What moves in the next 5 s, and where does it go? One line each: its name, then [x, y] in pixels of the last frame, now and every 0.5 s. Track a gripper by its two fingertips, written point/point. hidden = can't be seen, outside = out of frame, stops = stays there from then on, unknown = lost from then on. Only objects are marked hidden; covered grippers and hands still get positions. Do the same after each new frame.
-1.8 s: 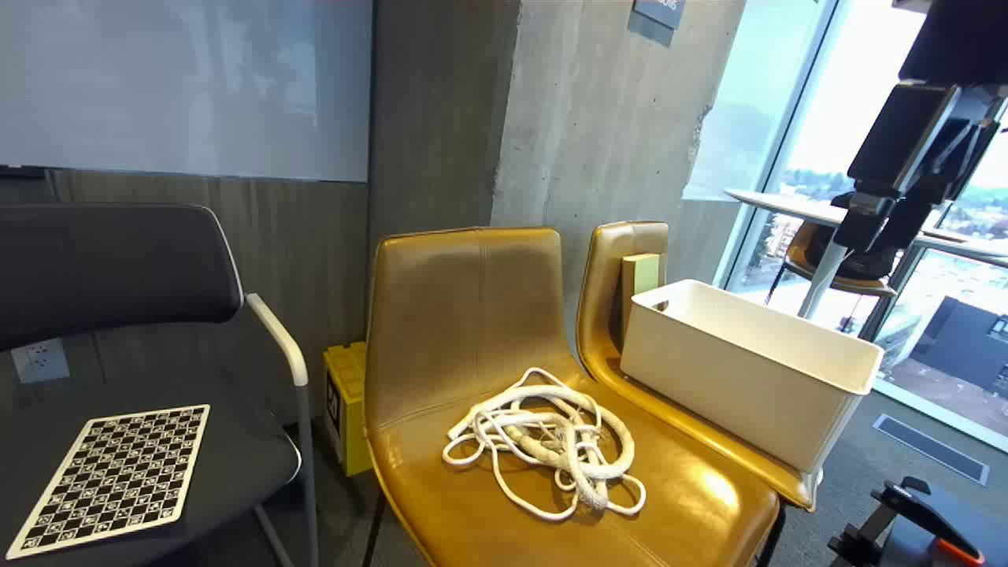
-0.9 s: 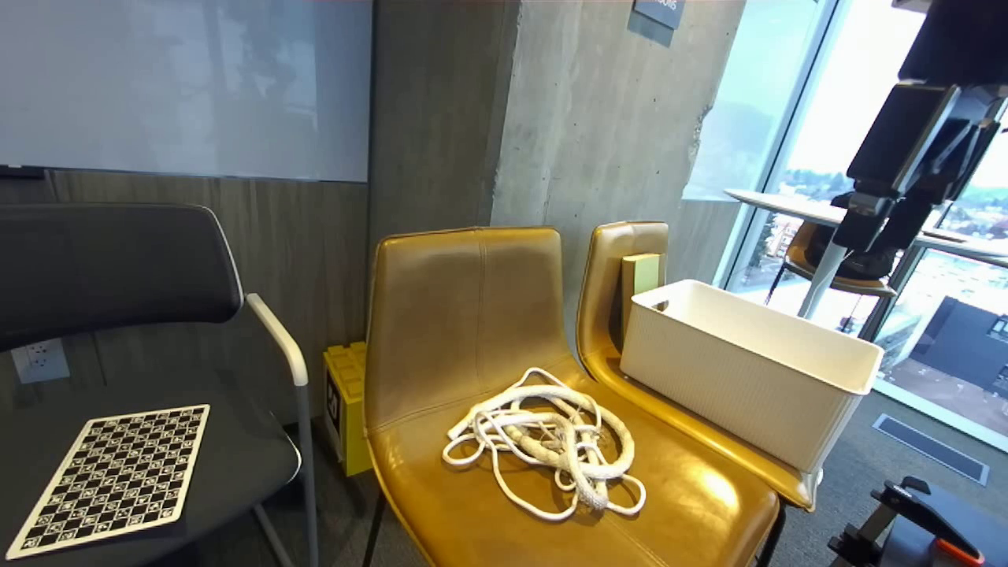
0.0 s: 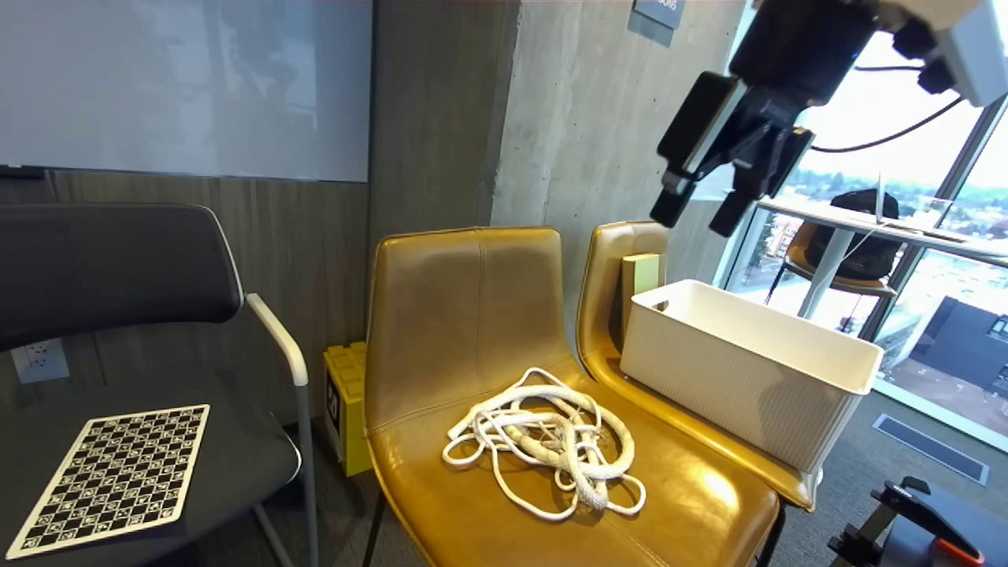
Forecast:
thick beige braided rope: [580, 444] [580, 444] [580, 444] [580, 444] [580, 444] [579, 444] [578, 441] [576, 425] [590, 343] [656, 267] [718, 219]
thick white rope: [554, 427] [554, 427] [554, 427] [554, 427] [554, 427] [554, 427] [553, 425] [548, 414] [562, 356] [639, 274] [710, 214]
gripper: [719, 230]/[666, 222] [607, 298]/[555, 309] [587, 335]/[543, 356] [584, 391]/[543, 420] [578, 414]/[539, 445] [579, 433]/[540, 466] [564, 448]/[540, 469] [554, 415]/[549, 419] [584, 296]/[578, 298] [669, 171]/[663, 172] [756, 86]/[749, 87]

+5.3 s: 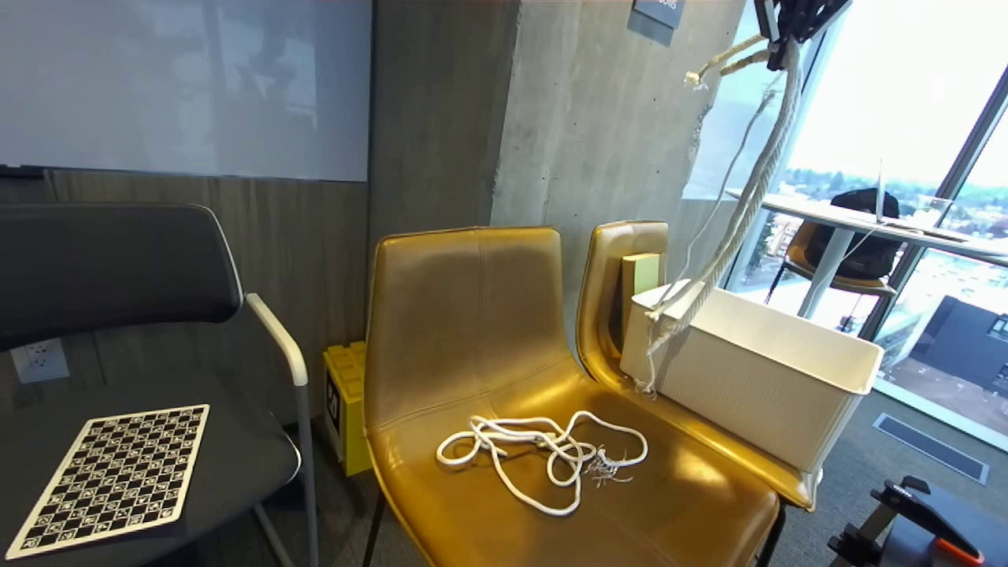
thick beige braided rope: [739, 202] [746, 211] [753, 220] [747, 244] [754, 289] [775, 325] hidden hidden hidden hidden hidden
thick white rope: [731, 197] [735, 206] [739, 215] [731, 239] [739, 287] hidden hidden hidden hidden hidden hidden
gripper: [781, 69]/[774, 69] [824, 40]/[817, 39] [798, 88]/[792, 88] [750, 164]/[744, 164] [740, 244]/[734, 245] [764, 314]/[758, 316] [771, 280]/[742, 283] [773, 222]/[731, 218] [718, 232]/[677, 225] [652, 281]/[611, 285] [591, 348]/[550, 371]

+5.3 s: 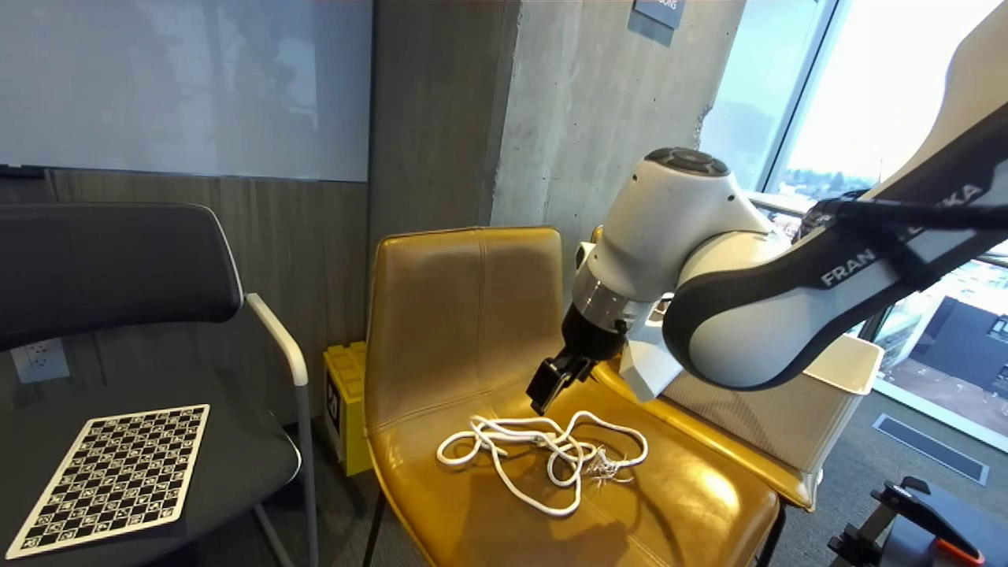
short frayed white rope: [553, 447] [554, 448] [562, 450] [570, 448] [576, 443] [594, 377] [649, 285] hidden hidden hidden hidden
long thin white cord: [540, 452] [541, 452] [543, 453] [547, 451] [548, 449] [557, 420] [580, 394] [572, 412] [565, 430] stops
gripper: [576, 377]/[539, 408] [575, 398]/[541, 431] [580, 429]/[547, 464] [577, 435]/[561, 451] [572, 423]/[572, 423] [610, 310]/[610, 310] [679, 222]/[679, 222] [730, 167]/[730, 167] [754, 162]/[754, 162] [710, 232]/[691, 233] [671, 272]/[629, 276]

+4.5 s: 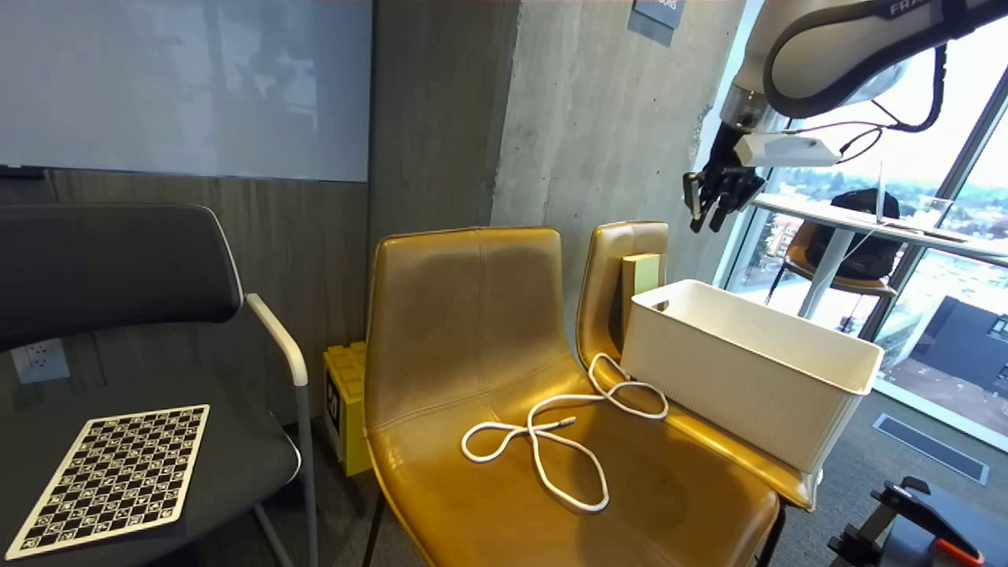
long thin white cord: [565, 430] [565, 430] [565, 430] [565, 430] [565, 430] [565, 430] [566, 430] [569, 428] [576, 423] [579, 422] [580, 410]
gripper: [713, 228]/[696, 229] [674, 269]/[633, 273] [626, 340]/[578, 357] [580, 378]/[533, 405] [541, 403]/[498, 437] [555, 385]/[518, 417] [558, 395]/[523, 428] [571, 395]/[536, 426] [576, 396]/[558, 412] [583, 402]/[581, 403] [592, 357]/[592, 357]

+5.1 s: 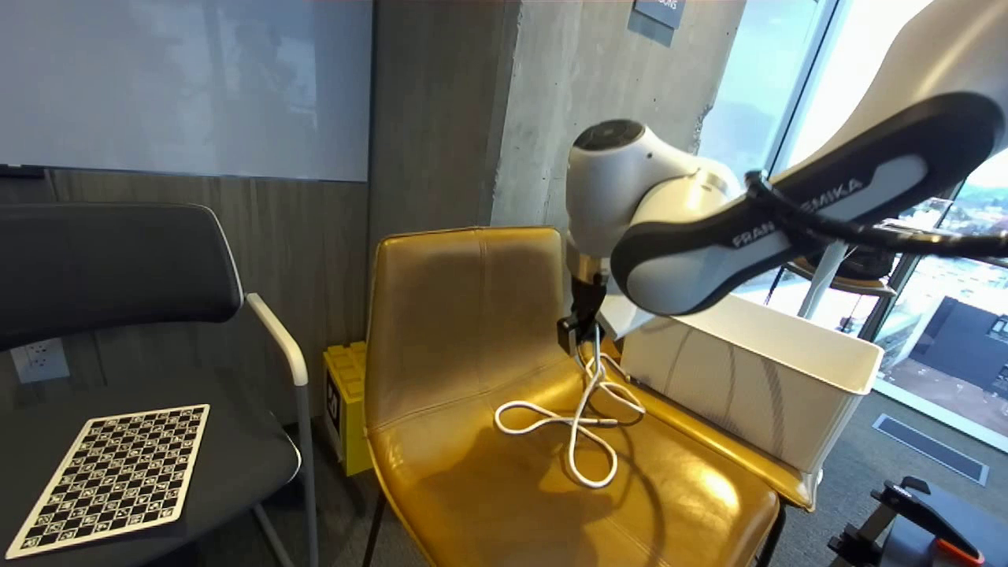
long thin white cord: [580, 408] [603, 345] [663, 274] [715, 227] [745, 230] [728, 254] [704, 288] [693, 303] [685, 315] [676, 324] [667, 333]
gripper: [594, 342]/[594, 342] [641, 216]/[641, 216] [723, 105]/[723, 105] [821, 22]/[821, 22] outside [845, 38]/[845, 38] [778, 131]/[778, 131] [756, 183]/[756, 183] [742, 225]/[742, 225] [746, 262]/[746, 262] [751, 262]/[736, 272]

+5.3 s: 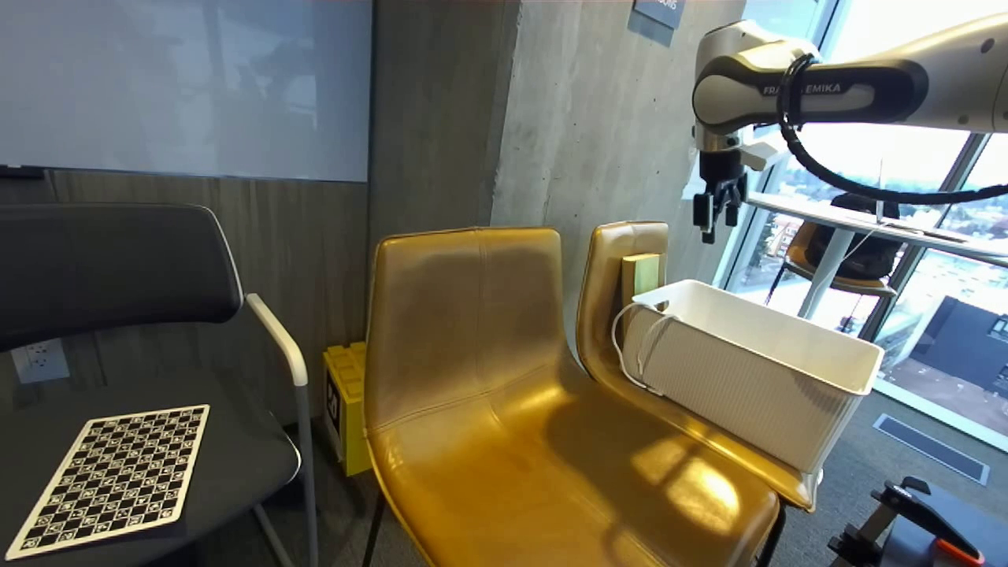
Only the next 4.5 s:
gripper: [732, 225]/[711, 242] [667, 205]/[656, 226] [619, 223]/[619, 248] [611, 266]/[613, 296] [616, 296]/[619, 328] [624, 300]/[627, 331] [623, 297]/[625, 329] [625, 298]/[627, 329] [630, 302]/[632, 333] [631, 304]/[633, 334]

